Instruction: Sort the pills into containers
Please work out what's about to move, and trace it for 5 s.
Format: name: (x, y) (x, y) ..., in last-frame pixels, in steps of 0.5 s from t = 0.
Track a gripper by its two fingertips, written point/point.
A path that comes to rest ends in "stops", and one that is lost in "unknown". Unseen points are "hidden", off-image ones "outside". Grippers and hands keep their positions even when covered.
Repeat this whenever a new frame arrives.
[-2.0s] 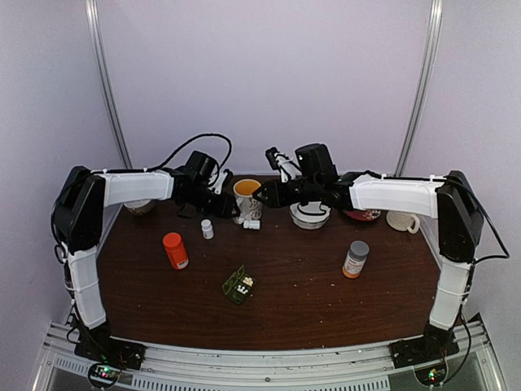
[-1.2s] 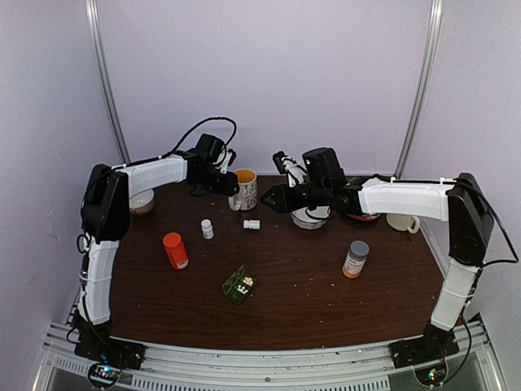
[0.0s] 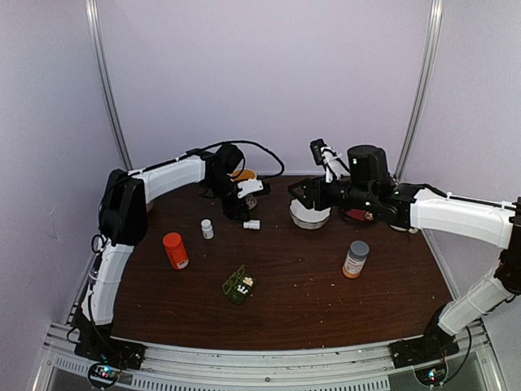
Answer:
small white pill bottle: (252, 225) (254, 226) (255, 230) (259, 207) (262, 205) (259, 206) (258, 207) (259, 206) (278, 183) (328, 129) (329, 138)
white bottle cap: (246, 224) hidden (248, 231) (251, 208) (252, 206) (249, 207) (248, 207) (249, 207) (267, 181) (314, 120) (316, 130)
robot's left gripper: (245, 209)/(248, 221) (250, 226)/(250, 237) (251, 230)/(251, 236) (250, 209)/(251, 217) (254, 205)/(254, 214) (252, 206)/(253, 216) (251, 207)/(251, 217) (250, 202)/(251, 222) (221, 169)/(238, 208) (217, 135)/(228, 148) (234, 143)/(237, 134)
robot's right gripper: (290, 189)/(302, 186) (294, 182)/(307, 179) (295, 181)/(308, 178) (305, 191)/(317, 186) (293, 197)/(300, 197) (270, 205)/(279, 207) (263, 207)/(270, 209) (262, 206)/(266, 208) (280, 193)/(282, 194) (358, 126)/(348, 123) (360, 139)/(350, 134)

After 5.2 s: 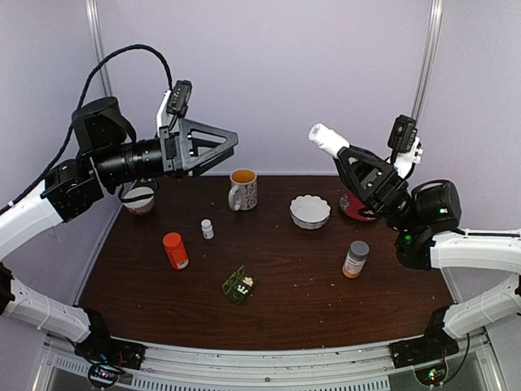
small white pill bottle: (330, 141) (314, 152) (300, 156) (285, 164) (271, 171) (265, 173) (262, 171) (263, 174) (263, 177) (264, 186) (264, 197)
white bottle cap: (317, 133) (300, 147) (287, 151) (272, 160) (258, 168) (251, 171) (249, 170) (249, 171) (249, 173) (250, 181) (251, 189)
robot's left gripper: (233, 149)/(236, 138) (210, 167)/(222, 151) (208, 166)/(217, 156) (244, 160)/(246, 151) (248, 164)/(251, 156) (248, 169)/(252, 161) (249, 171)/(252, 166) (251, 175)/(253, 172) (251, 178)/(253, 177) (247, 196)/(249, 199) (252, 195)/(253, 197)
robot's right gripper: (341, 149)/(334, 144) (323, 160)/(319, 155) (312, 163)/(310, 158) (291, 172)/(290, 166) (278, 173)/(278, 167) (273, 176)/(273, 171) (271, 176)/(271, 171) (270, 177)/(270, 171) (270, 189)/(272, 173) (297, 211)/(298, 185) (276, 216)/(280, 198)

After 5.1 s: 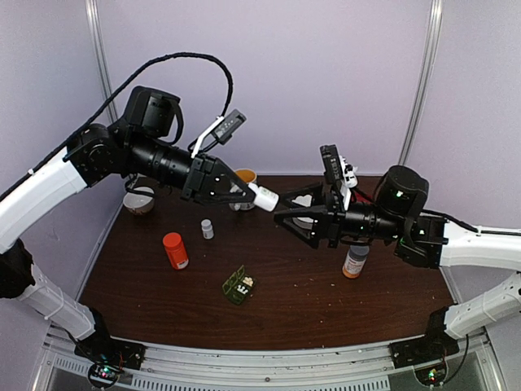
small white pill bottle: (265, 198) (265, 196) (267, 196) (274, 193) (273, 183) (269, 175) (268, 177) (266, 173) (266, 174) (266, 176) (266, 179)
white bottle cap: (252, 191) (252, 189) (254, 190) (262, 188) (260, 177) (255, 167) (255, 169) (253, 166) (253, 167) stops
robot's left gripper: (252, 195)/(253, 197) (253, 193)/(254, 195) (254, 193)/(256, 194) (261, 198)/(264, 193) (259, 187)/(261, 184) (258, 174)/(259, 175) (257, 175)/(258, 177) (254, 172)/(255, 174) (253, 171)/(254, 172) (254, 173)/(255, 175) (254, 176)/(255, 177)
robot's right gripper: (275, 216)/(279, 198) (266, 207)/(268, 196) (265, 206)/(269, 195) (271, 210)/(278, 196) (273, 232)/(291, 189) (284, 208)/(288, 190) (277, 199)/(280, 185) (271, 195)/(275, 183) (272, 189)/(277, 178) (281, 186)/(286, 175) (270, 180)/(273, 172)

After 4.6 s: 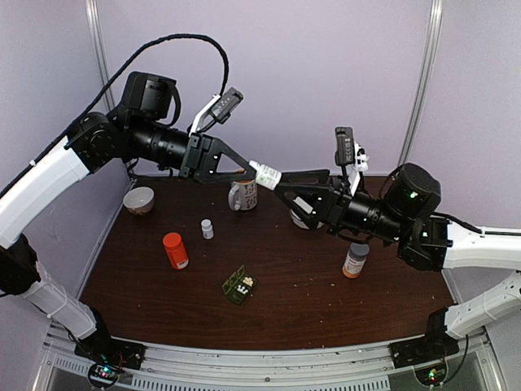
small white pill bottle: (266, 176) (266, 179) (266, 179) (270, 178) (277, 184) (284, 192) (285, 198) (273, 202) (260, 200) (256, 200) (256, 197)
white bottle cap: (253, 169) (253, 171) (253, 172) (258, 172) (263, 180) (271, 188) (272, 194) (259, 198) (247, 196) (243, 196) (242, 193)
robot's left gripper: (254, 174)/(254, 175) (255, 177)/(255, 178) (255, 177)/(255, 179) (255, 178)/(256, 177) (264, 186)/(267, 179) (259, 191)/(268, 155) (213, 151)/(210, 179) (235, 154)/(228, 215) (242, 164)/(234, 214) (245, 174)/(238, 211) (244, 182)/(240, 206)
robot's right gripper: (277, 188)/(282, 177) (268, 182)/(272, 173) (267, 183)/(269, 178) (268, 185)/(270, 177) (277, 192)/(282, 179) (286, 200)/(291, 187) (288, 205)/(290, 196) (280, 204)/(279, 199) (264, 201)/(264, 197) (260, 203)/(259, 199) (258, 202)/(257, 198)

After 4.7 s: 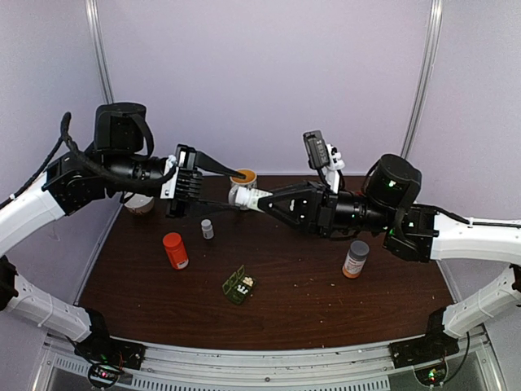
small white pill bottle: (255, 200) (257, 195) (259, 190) (271, 199) (280, 210) (273, 235) (260, 276) (254, 288) (254, 294) (250, 295) (245, 293)
white bottle cap: (242, 196) (243, 191) (243, 185) (236, 182) (226, 188) (200, 242) hidden hidden hidden (204, 286) (204, 286)
robot's left gripper: (245, 178)/(239, 208) (243, 188)/(240, 203) (247, 180)/(245, 194) (263, 178)/(264, 181) (225, 175)/(227, 173) (199, 240)/(205, 242) (192, 272)/(199, 275) (199, 278)/(206, 281) (193, 273)/(216, 284) (179, 251)/(209, 263) (197, 258)/(216, 264)
robot's right gripper: (260, 202)/(259, 198) (257, 201)/(257, 197) (262, 197)/(262, 188) (278, 196)/(282, 182) (285, 215)/(289, 202) (275, 244)/(277, 233) (261, 282)/(264, 273) (256, 292)/(259, 285) (257, 299)/(261, 292) (250, 299)/(254, 292) (246, 299)/(250, 293)

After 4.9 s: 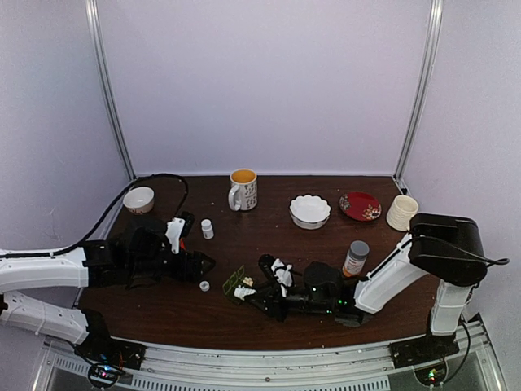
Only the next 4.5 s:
robot's left gripper: (193, 256)/(214, 262) (208, 269)/(224, 275) (210, 271)/(225, 276) (210, 270)/(225, 276) (209, 271)/(224, 277) (208, 270)/(223, 277) (206, 269)/(222, 276) stops

